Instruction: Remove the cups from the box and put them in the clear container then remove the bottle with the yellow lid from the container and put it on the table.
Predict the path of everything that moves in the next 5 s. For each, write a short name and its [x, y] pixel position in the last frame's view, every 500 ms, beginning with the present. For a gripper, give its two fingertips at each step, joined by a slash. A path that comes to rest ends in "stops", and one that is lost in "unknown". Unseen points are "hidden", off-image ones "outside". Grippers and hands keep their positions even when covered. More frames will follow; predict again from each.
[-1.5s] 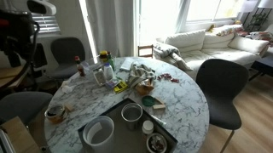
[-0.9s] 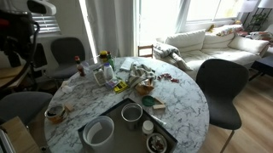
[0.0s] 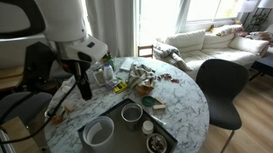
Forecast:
translucent plastic cup: [99, 136] [99, 136] [99, 136] [99, 136] [99, 136] [100, 135] [109, 132] [114, 129] [113, 112] [111, 92] [109, 82]
metal cup: [132, 116] [132, 116] [132, 116] [132, 116] [132, 116] [132, 116] [131, 117] [133, 116] [131, 98] [126, 78] [121, 69]
gripper: [88, 99]/[83, 82] [110, 114]/[110, 96] [112, 118]/[115, 99] [111, 124]/[121, 107] [110, 128]/[125, 114] [111, 129]/[125, 119] [119, 127]/[124, 124] [125, 122]/[126, 121] [123, 106]/[125, 105] [115, 73]/[116, 72] [112, 68]/[113, 68]

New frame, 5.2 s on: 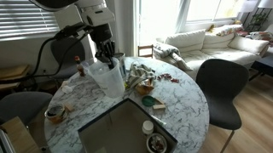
translucent plastic cup: [108, 77] [99, 65] [89, 53] [88, 50] [87, 51] [87, 53] [89, 56] [92, 58] [92, 61] stops
metal cup: [119, 65] [107, 57] [94, 49] [93, 48] [93, 49] [93, 51] [95, 52] [97, 53] [98, 57] [98, 59] [98, 60]
gripper: [112, 68]/[113, 68] [106, 56]/[106, 55] [91, 47]/[91, 46] [90, 45]/[90, 45] [90, 45]/[90, 45] [90, 49]/[90, 49] [93, 51]/[93, 51] [95, 53]/[95, 52] [95, 57]/[95, 57] stops

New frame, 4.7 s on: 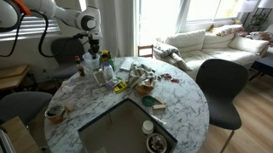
gripper: [95, 59]/[95, 59] [94, 60]/[96, 59] [93, 60]/[98, 56] [91, 55]/[96, 51] [92, 61]/[96, 56] [95, 50]/[97, 46] [100, 50]/[99, 45] [103, 51]/[100, 47] [106, 53]/[101, 49] [107, 54]/[102, 50] [108, 54]/[104, 52]

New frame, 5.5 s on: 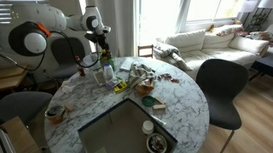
metal cup: [98, 60] [98, 60] [98, 58] [98, 57] [98, 57] [98, 57] [99, 58] [100, 59] [101, 60] [104, 61] [104, 61]
brown bottle with yellow lid: [105, 58] [105, 57] [105, 55] [105, 53] [105, 51] [105, 49] [106, 47] [107, 45] [107, 44] [107, 43] [106, 35]
gripper: [108, 53]/[105, 51] [109, 51]/[105, 49] [108, 50]/[105, 48] [108, 47]/[105, 46] [109, 46]/[105, 44] [109, 44]/[105, 42] [109, 40]/[106, 38] [109, 37]/[106, 36] [109, 37]/[106, 35] [109, 36]/[106, 34] [107, 27]/[106, 25]

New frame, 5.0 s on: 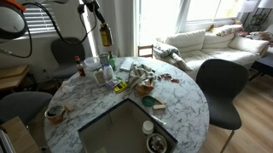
brown bottle with yellow lid: [106, 35] [107, 38] [109, 43] [114, 54] [118, 68] [121, 81] [124, 85] stops
gripper: [107, 27]/[106, 25] [105, 24]/[106, 22] [110, 34]/[113, 32] [113, 44]/[117, 41] [114, 49]/[119, 47] [122, 74]/[129, 72] [124, 78]/[131, 76] [121, 70]/[132, 66] [116, 49]/[123, 44] [107, 35]/[109, 30] [99, 34]/[96, 30]

